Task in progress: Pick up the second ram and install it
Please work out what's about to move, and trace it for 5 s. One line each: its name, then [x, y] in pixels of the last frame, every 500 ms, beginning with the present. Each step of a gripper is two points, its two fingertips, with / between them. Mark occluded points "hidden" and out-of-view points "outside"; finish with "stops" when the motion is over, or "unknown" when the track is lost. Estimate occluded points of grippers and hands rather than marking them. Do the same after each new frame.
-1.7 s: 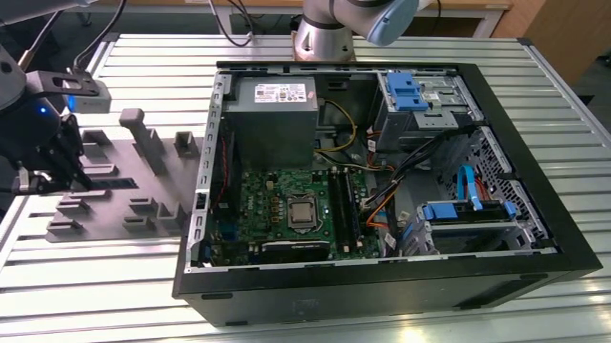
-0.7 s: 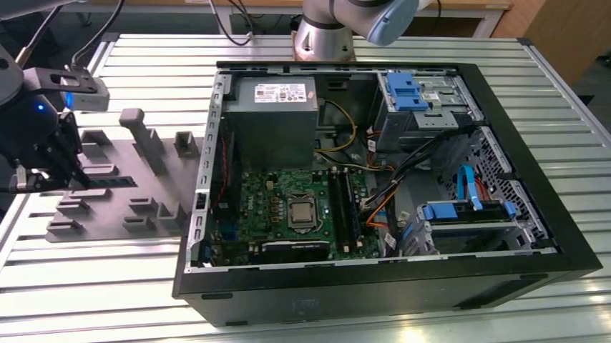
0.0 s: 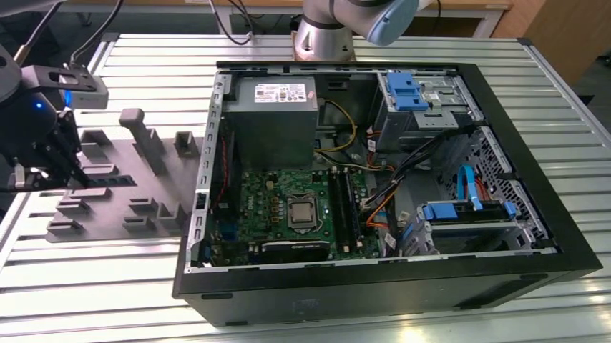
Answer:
RAM stick: [81, 182] [81, 181] [80, 181] [80, 180] [79, 179] [78, 178] [78, 178] [78, 178] [77, 177] [75, 174] [73, 171]
gripper: [84, 186]/[83, 189] [84, 186]/[83, 188] [83, 185]/[82, 188] [82, 185]/[81, 187] [82, 184]/[81, 186] [81, 183]/[80, 186] [81, 183]/[80, 185] [81, 183]/[80, 185] [80, 182]/[79, 185] [78, 180]/[77, 182] [75, 177]/[74, 179]

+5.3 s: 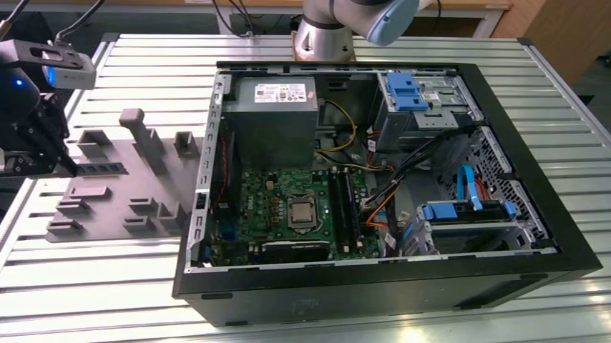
RAM stick: [72, 170] [71, 169] [71, 169] [71, 169] [70, 168] [69, 167] [68, 165] [64, 161] [60, 157] [55, 153] [51, 149]
gripper: [74, 175]/[73, 178] [72, 174]/[71, 176] [72, 174]/[71, 176] [72, 173]/[71, 176] [71, 173]/[70, 175] [71, 173]/[70, 175] [70, 171]/[69, 174] [66, 167]/[65, 170] [63, 164]/[62, 166] [59, 160]/[58, 162] [56, 157]/[55, 160]

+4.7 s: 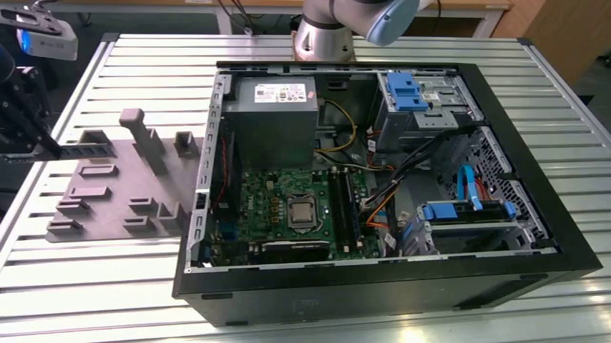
RAM stick: [53, 152] [49, 148] [44, 144] [40, 140] [34, 134] [28, 128] [21, 120] [13, 112] [10, 108] [6, 103] [2, 98]
gripper: [58, 159]/[57, 161] [55, 155]/[54, 158] [51, 151]/[50, 154] [47, 147]/[46, 150] [43, 142]/[41, 145] [38, 137]/[36, 139] [31, 130]/[29, 132] [24, 123]/[23, 125] [17, 115]/[15, 117] [11, 109]/[10, 112] [11, 109]/[10, 111]

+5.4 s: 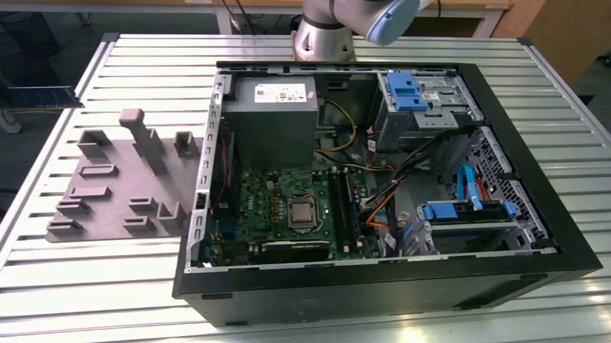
RAM stick: [4, 98] [10, 98] [16, 98] [20, 98] [25, 98] [29, 98] [33, 98] [37, 98] [41, 98] [46, 98] [52, 98]
gripper: [14, 109]/[13, 112] [20, 109]/[18, 112] [26, 109]/[24, 111] [30, 109]/[28, 111] [34, 109]/[33, 111] [38, 109]/[36, 111] [42, 109]/[40, 111] [45, 109]/[44, 111] [50, 109]/[48, 111] [55, 109]/[54, 111] [61, 109]/[59, 111]

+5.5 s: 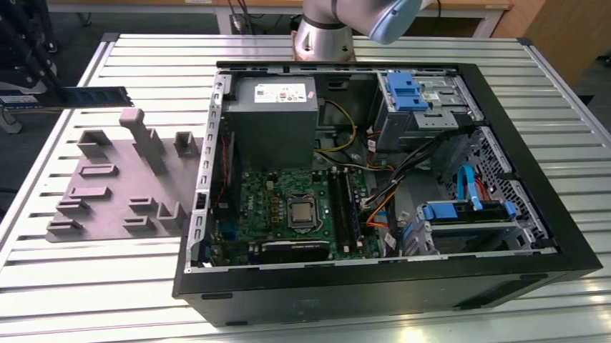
RAM stick: [57, 98] [62, 98] [68, 98] [72, 98] [77, 98] [81, 98] [85, 97] [90, 97] [96, 97] [101, 97] [107, 97]
gripper: [65, 109]/[64, 111] [70, 109]/[69, 111] [74, 109]/[73, 111] [79, 109]/[77, 111] [83, 109]/[82, 111] [87, 109]/[86, 111] [91, 109]/[90, 111] [95, 109]/[94, 111] [99, 109]/[98, 111] [103, 108]/[102, 111] [107, 108]/[105, 111]

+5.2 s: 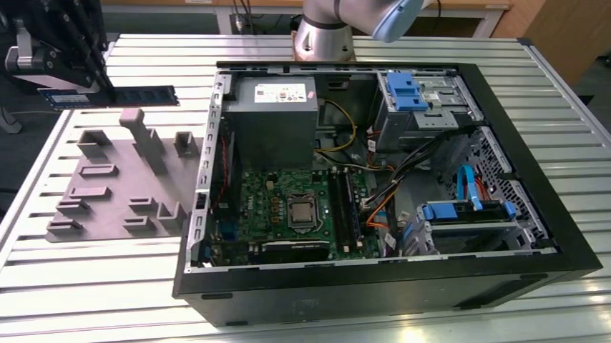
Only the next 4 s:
RAM stick: [109, 97] [116, 97] [124, 97] [131, 96] [139, 96] [144, 96] [150, 96] [155, 96] [158, 96]
gripper: [108, 109]/[107, 111] [118, 108]/[117, 111] [126, 108]/[125, 111] [134, 108]/[133, 111] [141, 108]/[141, 111] [148, 108]/[147, 111] [153, 108]/[152, 111] [157, 108]/[156, 111] [161, 108]/[160, 111]

